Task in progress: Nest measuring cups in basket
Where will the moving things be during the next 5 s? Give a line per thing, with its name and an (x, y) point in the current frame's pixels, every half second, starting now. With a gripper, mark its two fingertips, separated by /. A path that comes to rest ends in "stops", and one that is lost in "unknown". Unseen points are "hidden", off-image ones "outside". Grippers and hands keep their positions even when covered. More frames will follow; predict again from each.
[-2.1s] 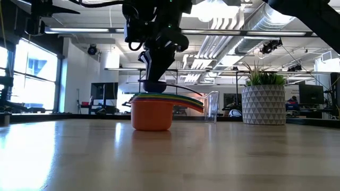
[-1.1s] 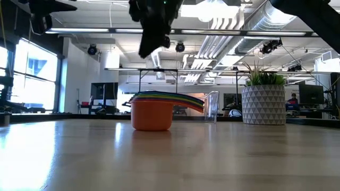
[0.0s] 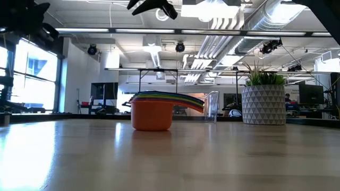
small purple measuring cup: (156, 97) (156, 97) (156, 97) (156, 97) (156, 97) (156, 97) (156, 97) (156, 97) (158, 97) (156, 97) (149, 98)
robot's left gripper: outside (41, 15)/(30, 7) (44, 16)/(34, 8) stops
robot's right gripper: (128, 9)/(132, 14) (132, 9)/(136, 14) (182, 29)/(184, 32) (205, 61)/(204, 63) (196, 62)/(195, 64) (187, 56)/(186, 60) (180, 64)/(176, 72) (174, 87)/(171, 91) (172, 104)/(170, 105) (173, 111)/(171, 110) (167, 109)/(166, 108)

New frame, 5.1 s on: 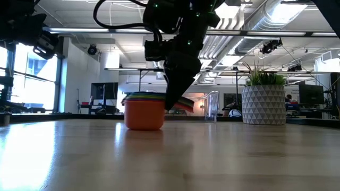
small purple measuring cup: (148, 98) (142, 95) (138, 96) (135, 98) (135, 98) (135, 97) (136, 95) (137, 95) (140, 97) (143, 101) (147, 101)
orange and multicolored measuring cup set: (150, 110) (143, 107) (139, 108) (137, 110) (137, 110) (137, 108) (137, 106) (138, 105) (141, 107) (144, 110) (148, 111)
robot's right gripper: (167, 109)/(166, 108) (164, 108)/(166, 108) (162, 107)/(165, 107) (159, 104)/(160, 107) (156, 104)/(157, 107) (156, 109)/(158, 112) (155, 109)/(157, 111) (154, 102)/(159, 104) (155, 102)/(159, 104) (158, 108)/(162, 110) (159, 107)/(165, 110)

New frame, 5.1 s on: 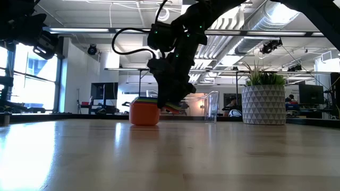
robot's right gripper: (159, 108)/(167, 111) (158, 110)/(164, 112) (157, 109)/(166, 113) (155, 109)/(163, 112) (157, 111)/(162, 113) (155, 109)/(161, 113) (157, 101)/(163, 105) (159, 101)/(165, 105) (160, 108)/(166, 111) stops

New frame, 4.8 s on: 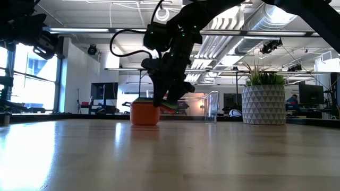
small purple measuring cup: (148, 102) (147, 102) (146, 102) (146, 102) (143, 99) (141, 94) (137, 86) (142, 72) (160, 61) (170, 77) (172, 89)
orange and multicolored measuring cup set: (149, 111) (148, 111) (147, 111) (147, 111) (146, 108) (146, 102) (141, 94) (145, 79) (161, 69) (172, 84) (174, 96)
robot's right gripper: (155, 106)/(165, 111) (154, 113)/(164, 116) (156, 113)/(162, 115) (156, 113)/(161, 115) (155, 107)/(160, 109) (151, 105)/(152, 105) (145, 98)/(145, 99) (146, 70)/(147, 72) (167, 62)/(167, 64) (182, 80)/(182, 81) (175, 86)/(175, 88)

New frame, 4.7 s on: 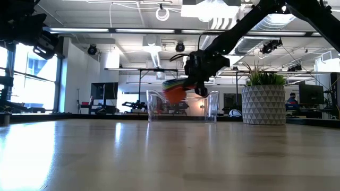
small purple measuring cup: (174, 84) (170, 93) (168, 99) (169, 102) (172, 102) (176, 103) (179, 104) stops
orange and multicolored measuring cup set: (176, 91) (172, 99) (171, 106) (171, 109) (172, 109) (176, 110) (180, 110) (183, 110) stops
clear plastic basket: (183, 107) (183, 107) (183, 107) (183, 107) (183, 107) (185, 106) (189, 106) (192, 107) stops
robot's right gripper: (182, 87)/(182, 88) (172, 91)/(173, 92) (172, 99)/(172, 101) (171, 100)/(174, 104) (171, 98)/(177, 108) (179, 97)/(187, 107) (186, 95)/(194, 102) (185, 70)/(191, 78) (204, 34)/(206, 43) (242, 32)/(243, 43) (256, 46)/(256, 55)

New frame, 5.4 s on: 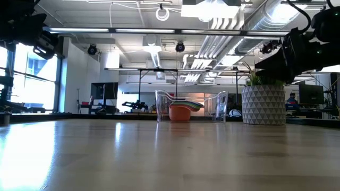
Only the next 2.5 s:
robot's left gripper: (44, 15)/(34, 8) (44, 16)/(34, 8) (44, 16)/(34, 8) outside outside outside

